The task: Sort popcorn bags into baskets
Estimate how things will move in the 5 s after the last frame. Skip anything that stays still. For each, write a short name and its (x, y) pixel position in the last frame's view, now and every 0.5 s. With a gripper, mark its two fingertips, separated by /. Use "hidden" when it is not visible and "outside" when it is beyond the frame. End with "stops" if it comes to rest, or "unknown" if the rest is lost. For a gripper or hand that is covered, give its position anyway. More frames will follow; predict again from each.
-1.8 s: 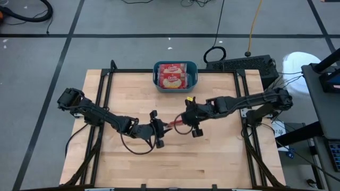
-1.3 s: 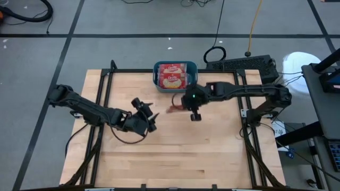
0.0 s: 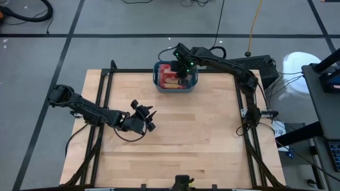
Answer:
robot's left gripper: (153, 107)/(157, 111) (154, 107)/(157, 111) (154, 108)/(158, 112) (157, 106)/(160, 111) (158, 100)/(160, 106) (161, 98)/(162, 103) (160, 105)/(160, 105) (153, 107)/(153, 107) (147, 104)/(147, 104) (143, 103)/(143, 103) (143, 103)/(143, 104)
robot's right gripper: (176, 78)/(176, 77) (174, 77)/(174, 75) (174, 77)/(174, 74) (179, 81)/(179, 78) (186, 92)/(186, 91) (194, 100)/(194, 100) (197, 103)/(197, 103) (201, 101)/(201, 101) (205, 100)/(205, 100) (207, 101)/(207, 101) (208, 106)/(208, 106)

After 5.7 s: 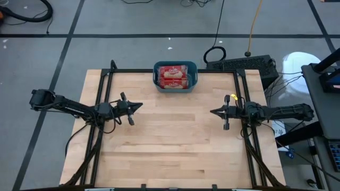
robot's left gripper: (143, 104)/(143, 104) (143, 104)/(143, 104) (143, 105)/(143, 105) (142, 106)/(142, 107) (137, 108)/(137, 108) (134, 108)/(134, 108) stops

